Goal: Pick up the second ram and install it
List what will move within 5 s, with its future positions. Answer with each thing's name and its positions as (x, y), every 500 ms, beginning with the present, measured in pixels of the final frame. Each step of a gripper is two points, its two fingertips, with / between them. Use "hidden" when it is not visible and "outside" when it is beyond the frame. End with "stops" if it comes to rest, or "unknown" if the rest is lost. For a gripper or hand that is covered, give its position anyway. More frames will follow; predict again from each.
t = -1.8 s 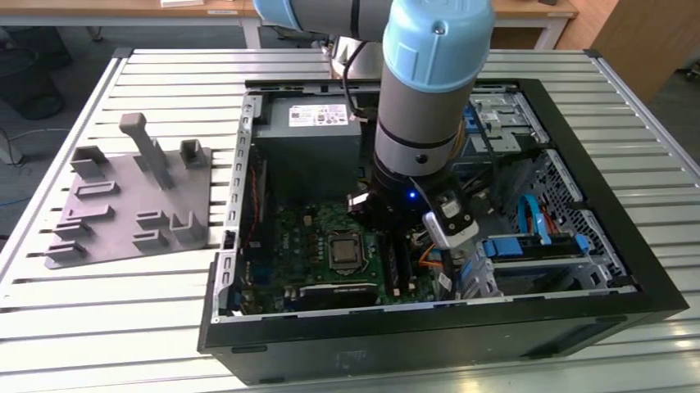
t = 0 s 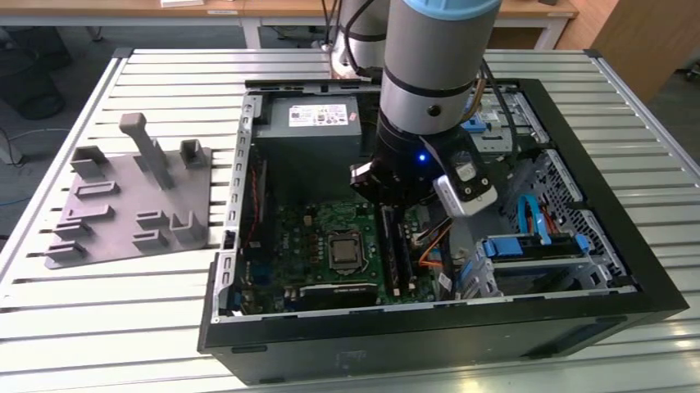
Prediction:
gripper: (398, 218)/(398, 218) (398, 218)/(398, 218) (398, 218)/(398, 218) (398, 216)/(398, 216) (395, 207)/(395, 207) (392, 199)/(392, 199) (389, 201)/(389, 201) stops

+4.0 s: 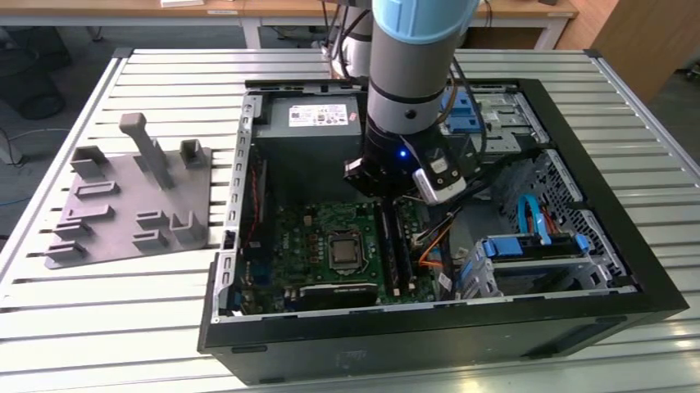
gripper: (387, 208)/(387, 208) (388, 206)/(388, 206) (389, 205)/(389, 205) (391, 216)/(390, 216) (392, 227)/(392, 227) (394, 242)/(394, 242) (396, 257)/(395, 257) (397, 272)/(397, 272) (397, 275)/(397, 275) (399, 272)/(399, 272) (401, 266)/(401, 266)

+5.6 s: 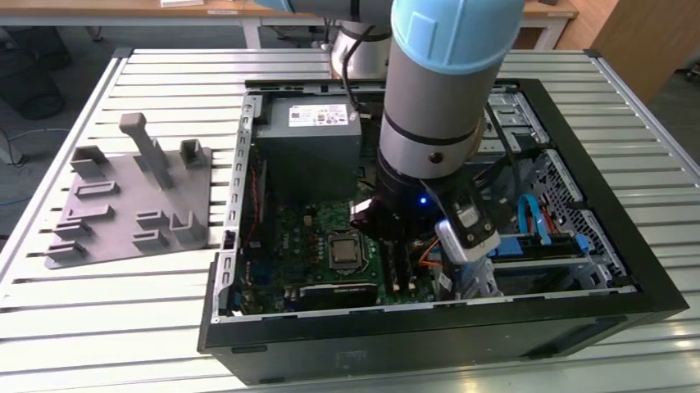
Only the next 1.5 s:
gripper: (398, 252)/(398, 252) (396, 238)/(396, 238) (395, 229)/(395, 229) (395, 222)/(395, 222)

